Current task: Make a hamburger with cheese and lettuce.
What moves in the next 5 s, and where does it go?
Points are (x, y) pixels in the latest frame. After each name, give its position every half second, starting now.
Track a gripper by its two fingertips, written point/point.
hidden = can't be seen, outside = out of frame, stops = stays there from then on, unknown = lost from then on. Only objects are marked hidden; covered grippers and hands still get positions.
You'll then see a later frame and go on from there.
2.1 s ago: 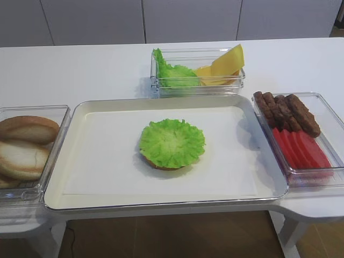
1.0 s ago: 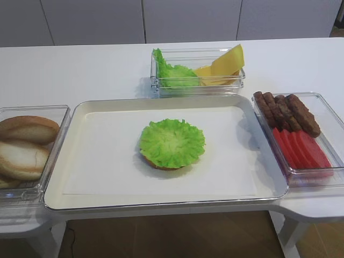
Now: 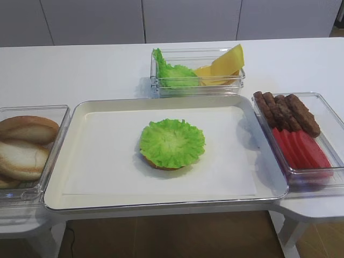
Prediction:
robot's right gripper: outside outside (328, 29)/outside (280, 107)/(302, 103) (275, 136)/(297, 132) (273, 145)/(290, 140) (264, 145)/(280, 141) (267, 140)/(283, 135) (264, 144)/(280, 138) (271, 142)/(277, 139) (274, 141)/(277, 140)

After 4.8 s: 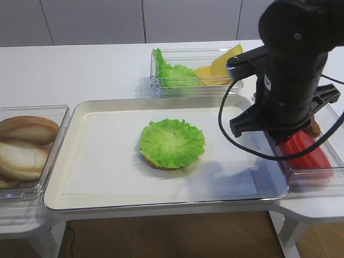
red tomato slice: (288, 149) (286, 146) (288, 135) (298, 117) (260, 99) (221, 97) (195, 114) (193, 119) (190, 124) (180, 133) (171, 141)
robot's right gripper: (274, 141)/(277, 140) (276, 132)/(279, 131) (286, 116)/(289, 115) (298, 98)/(301, 98) (258, 75)/(261, 74) (214, 82)/(217, 81) (189, 99)/(191, 99) (185, 107)/(187, 106) (183, 110)/(185, 109) (175, 112)/(180, 110) (161, 116)/(173, 113)

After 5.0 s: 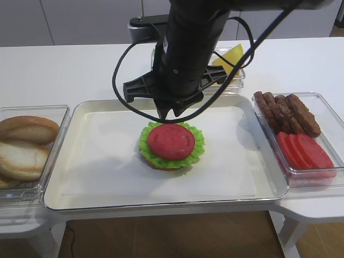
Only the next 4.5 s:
robot's right gripper: (161, 115)/(173, 112) (168, 113)/(181, 108) (263, 64)/(288, 61) outside outside outside stops

